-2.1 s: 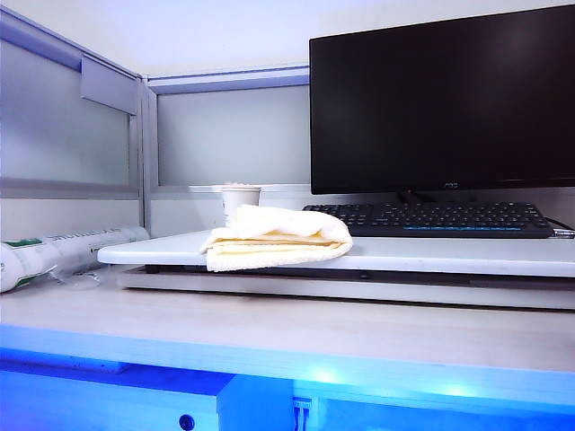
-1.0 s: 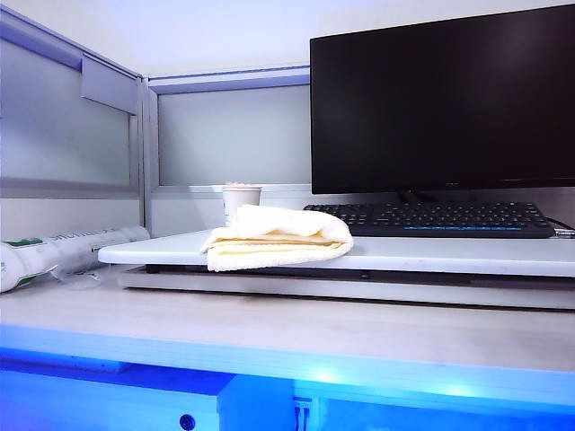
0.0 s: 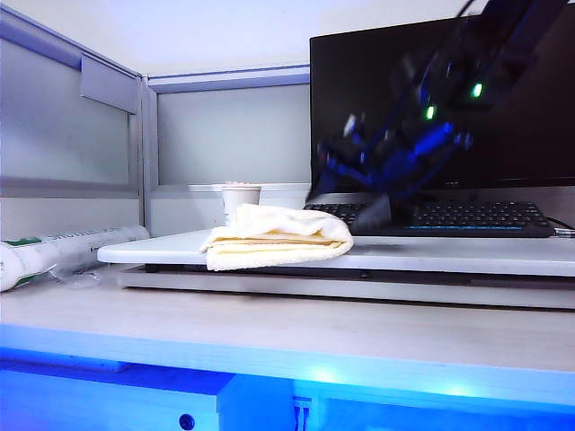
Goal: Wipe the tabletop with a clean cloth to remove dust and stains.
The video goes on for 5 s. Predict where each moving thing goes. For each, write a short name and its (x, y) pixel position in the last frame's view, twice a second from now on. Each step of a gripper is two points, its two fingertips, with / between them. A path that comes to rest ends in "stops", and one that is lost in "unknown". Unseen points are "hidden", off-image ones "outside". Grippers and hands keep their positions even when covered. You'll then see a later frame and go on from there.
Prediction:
folded pale yellow cloth: (277, 238) (274, 239) (280, 238) (298, 237) (373, 235) (494, 236) (548, 238) (489, 235) (390, 234) (268, 233) (292, 236)
robot's right gripper: (301, 199)/(346, 225) (279, 219)/(325, 243) (307, 240)/(310, 241) (333, 249)/(336, 250) (399, 252)/(403, 253) (556, 254)/(561, 255) outside (568, 248)/(573, 248) (387, 247)/(391, 247) (303, 245)/(306, 246) (329, 250)/(333, 252)

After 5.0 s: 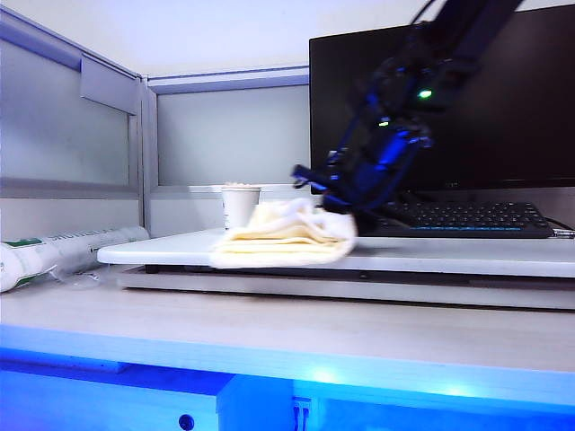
folded pale yellow cloth: (285, 236) (400, 235) (539, 239) (531, 239) (479, 237) (344, 235) (283, 238) (266, 239) stops
robot's right gripper: (327, 250)/(330, 252) (432, 252)/(436, 253) outside outside (523, 253)/(528, 253) (374, 250)/(378, 251) (314, 250)/(317, 252) (282, 226)/(333, 245) (310, 144)/(360, 162) (372, 35)/(429, 50) outside

